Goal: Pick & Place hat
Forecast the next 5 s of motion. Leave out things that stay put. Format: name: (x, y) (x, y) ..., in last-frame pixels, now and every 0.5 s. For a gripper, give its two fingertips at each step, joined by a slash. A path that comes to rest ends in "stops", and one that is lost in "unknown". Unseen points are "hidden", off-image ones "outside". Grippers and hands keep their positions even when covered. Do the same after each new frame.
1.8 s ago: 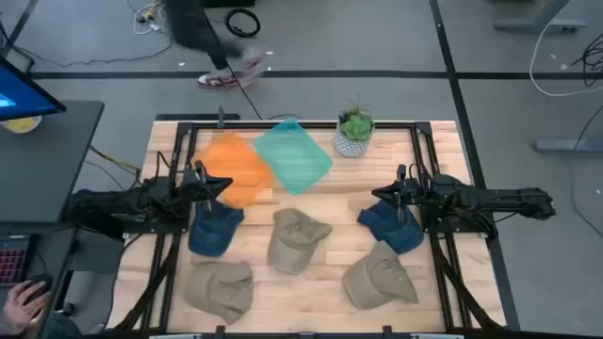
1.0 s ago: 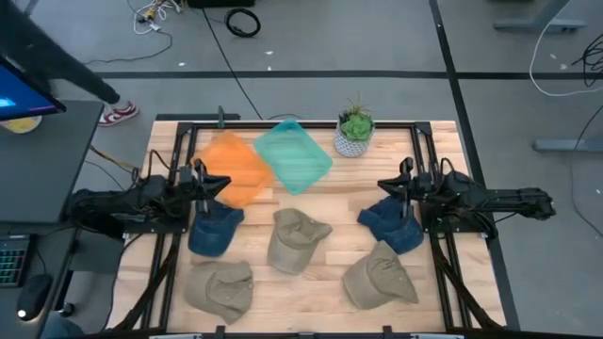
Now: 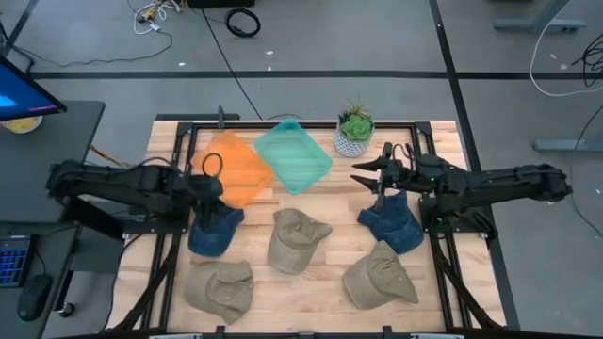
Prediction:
blue cap: (215, 229) (215, 229) (214, 230) (230, 234) (253, 181) (242, 171) (233, 167) (229, 170) stops
robot's left gripper: (225, 207)/(227, 216) (219, 217)/(223, 227) (223, 224)/(224, 230) (236, 228)/(236, 228) (251, 173)/(251, 173) (232, 151)/(233, 151) (229, 155)/(230, 155) (234, 154)/(239, 156) (232, 143)/(240, 148) (256, 143)/(262, 149) (257, 144)/(263, 151)
robot's right gripper: (350, 176)/(351, 167) (347, 178)/(348, 169) (347, 179)/(348, 170) (347, 179)/(348, 170) (347, 179)/(348, 170) (347, 179)/(348, 170) (347, 181)/(348, 172) (347, 183)/(348, 174) (347, 193)/(348, 180) (358, 212)/(358, 200) (386, 232)/(387, 221)

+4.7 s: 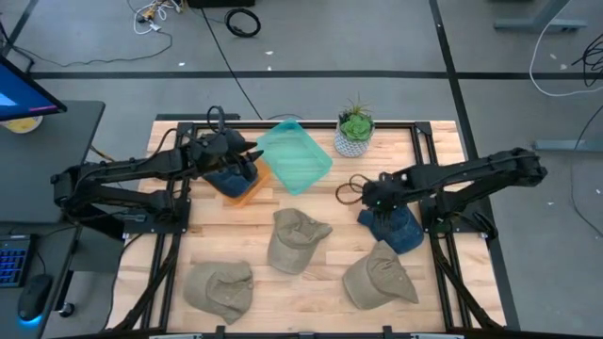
blue cap: (393, 223) (391, 224) (389, 225) (374, 221) (339, 208) (321, 206) (312, 206) (310, 201) (304, 195) (275, 176) (242, 165)
khaki cap: (296, 240) (296, 240) (296, 240) (296, 240) (296, 240) (293, 241) (286, 243) (283, 241) stops
robot's left gripper: (257, 144)/(263, 151) (257, 144)/(263, 151) (257, 144)/(263, 151) (268, 156)/(271, 163) (283, 192)/(282, 199) (305, 201)/(303, 212) (306, 202)/(305, 215) (303, 206)/(302, 214) (301, 205)/(301, 206) (273, 191)/(273, 192) (229, 176)/(229, 177)
robot's right gripper: (374, 218)/(376, 206) (389, 231)/(391, 219) (389, 233)/(391, 222) (378, 227)/(378, 226) (335, 215)/(335, 214) (327, 216)/(327, 216) (313, 215)/(313, 214) (311, 207)/(311, 207) (313, 210)/(312, 205) (315, 201)/(316, 188) (321, 205)/(322, 190)

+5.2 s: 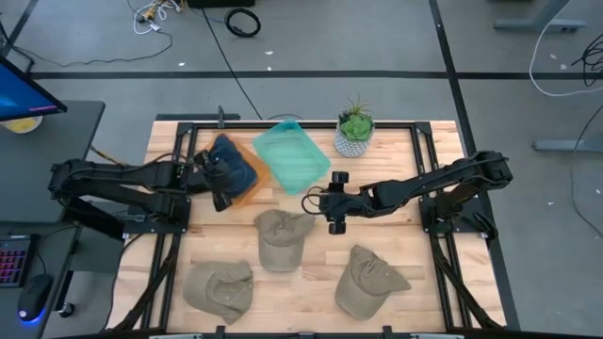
khaki cap: (283, 239) (283, 239) (283, 239) (283, 239) (283, 239) (283, 239) (283, 239) (283, 239) (281, 241) (284, 238) (295, 201)
robot's left gripper: (231, 176)/(232, 177) (235, 183)/(236, 185) (222, 173)/(226, 183) (229, 183)/(232, 193) (215, 183)/(215, 183) (217, 179)/(217, 179) (227, 171)/(227, 171) (248, 164)/(248, 166) (267, 164)/(270, 173) (264, 167)/(267, 176) (263, 168)/(265, 177)
robot's right gripper: (320, 207)/(321, 193) (320, 207)/(321, 193) (320, 208)/(321, 193) (320, 210)/(321, 195) (319, 210)/(319, 196) (314, 222)/(313, 206) (309, 226)/(308, 210) (300, 234)/(298, 219) (298, 240)/(295, 228) (297, 236)/(297, 235) (311, 199)/(311, 199)

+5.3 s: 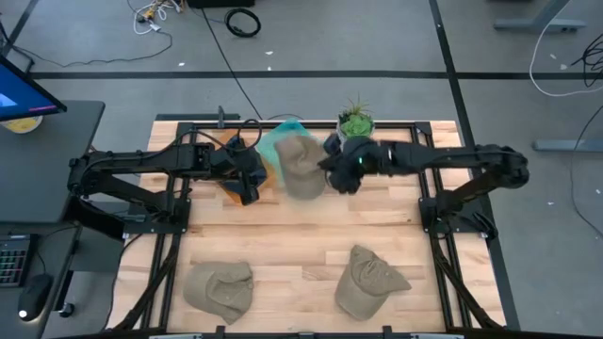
khaki cap: (302, 166) (296, 150) (300, 158) (301, 158) (302, 159) (300, 157) (296, 153) stops
robot's left gripper: (263, 168)/(265, 176) (263, 168)/(265, 176) (263, 168)/(265, 176) (266, 167)/(269, 175) (297, 156)/(300, 164) (303, 155)/(305, 161) (298, 148)/(298, 148) (298, 156)/(299, 157) (294, 152)/(299, 157) (282, 148)/(287, 155) (283, 147)/(288, 155)
robot's right gripper: (319, 165)/(319, 165) (311, 150)/(311, 150) (307, 157)/(305, 153) (311, 160)/(309, 150) (339, 193)/(338, 184) (347, 205)/(346, 198) (348, 207)/(347, 200) (348, 207)/(347, 200) (352, 215)/(352, 208) (354, 235)/(355, 229) (366, 265)/(369, 257)

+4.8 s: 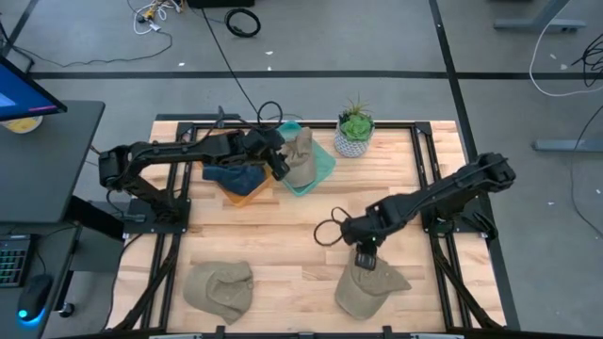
khaki cap: (368, 282) (368, 282) (370, 278) (362, 252) (341, 217) (327, 207) (324, 204) (323, 202) (308, 171) (296, 149) (298, 155)
robot's left gripper: (281, 149)/(286, 156) (285, 145)/(290, 153) (285, 145)/(290, 153) (295, 169)/(297, 178) (316, 199)/(315, 210) (323, 204)/(322, 214) (322, 206)/(321, 214) (319, 206)/(319, 207) (305, 171)/(306, 172) (294, 151)/(294, 151) (295, 158)/(295, 158)
robot's right gripper: (362, 254)/(363, 247) (370, 275)/(375, 264) (368, 274)/(368, 268) (364, 241)/(363, 241) (338, 212)/(338, 212) (325, 209)/(325, 209) (325, 207)/(325, 207) (327, 206)/(326, 204) (354, 204)/(354, 195) stops

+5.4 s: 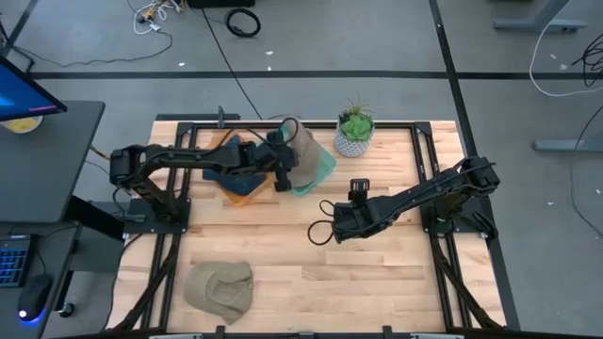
khaki cap: (220, 290) (220, 290) (220, 290) (220, 290) (220, 290) (220, 290) (225, 282) (252, 236) (272, 200) (279, 183) (280, 176)
robot's left gripper: (296, 159)/(296, 159) (294, 165)/(295, 165) (294, 165)/(294, 169) (272, 167)/(274, 180) (243, 240)/(246, 252) (224, 262)/(229, 276) (225, 261)/(227, 266) (255, 218)/(256, 219) (265, 181)/(268, 183) (269, 166)/(271, 167) (273, 161)/(275, 162)
robot's right gripper: (350, 205)/(351, 196) (350, 206)/(350, 196) (343, 211)/(344, 201) (330, 221)/(329, 211) (321, 224)/(319, 214) (319, 224)/(317, 214) (317, 224)/(315, 214) (305, 225)/(303, 214) (307, 207)/(306, 194) (299, 201)/(301, 185) (299, 201)/(302, 185)

